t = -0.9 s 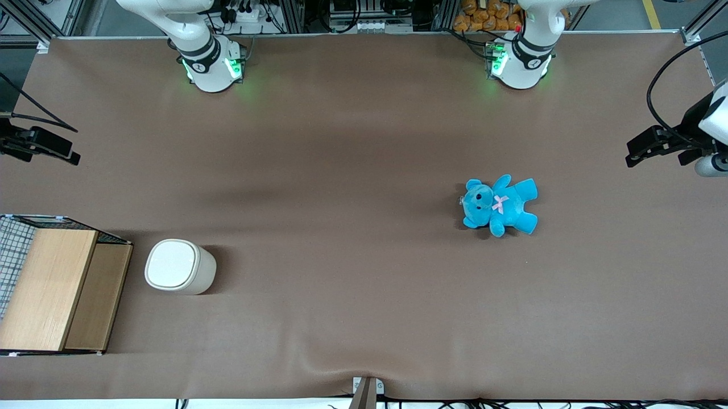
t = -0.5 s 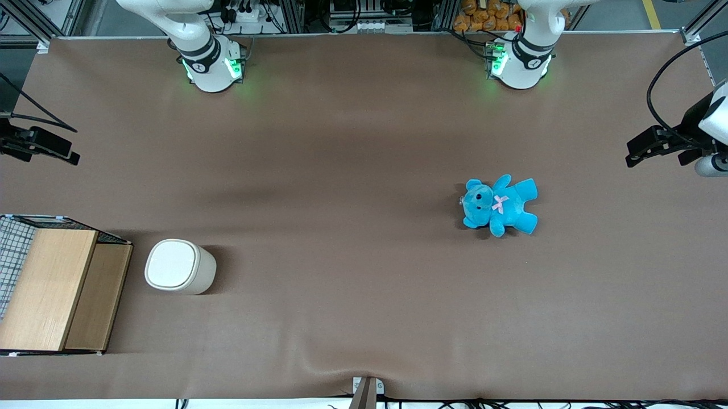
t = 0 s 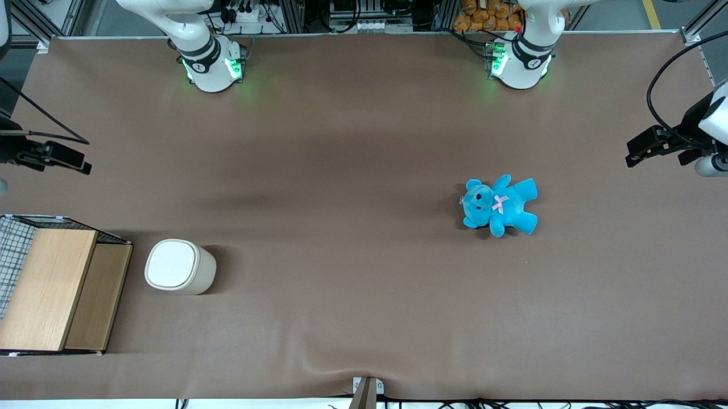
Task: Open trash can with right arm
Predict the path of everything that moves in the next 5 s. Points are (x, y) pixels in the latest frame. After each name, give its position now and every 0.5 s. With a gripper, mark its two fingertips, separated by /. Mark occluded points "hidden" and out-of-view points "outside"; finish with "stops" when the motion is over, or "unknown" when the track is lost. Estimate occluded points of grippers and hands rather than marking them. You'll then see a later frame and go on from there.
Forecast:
gripper: (46, 166)/(89, 170) (66, 203)/(101, 205) (104, 231)/(107, 232) (128, 241)/(128, 241) (138, 260)/(138, 260) (143, 266)/(144, 266) (149, 266)/(149, 266) (151, 265)/(152, 265) (153, 266)/(153, 266) (153, 266)/(154, 266) (142, 259)/(143, 259)

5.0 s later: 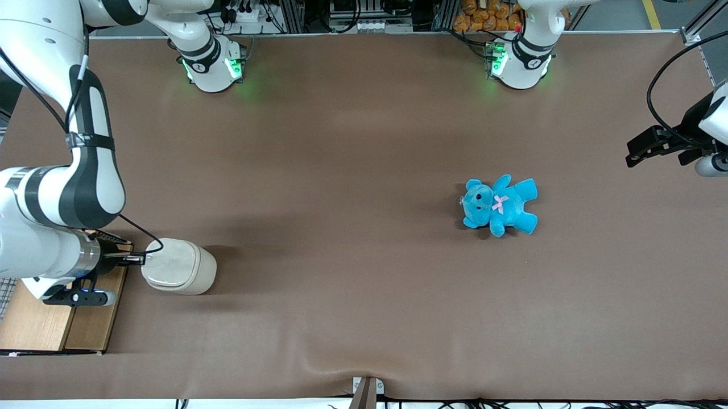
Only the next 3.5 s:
gripper: (142, 258)/(143, 258) (120, 256)/(141, 257) (82, 237)/(122, 238) (39, 192)/(83, 194) (24, 149)/(68, 152) (19, 139)/(64, 142) stops

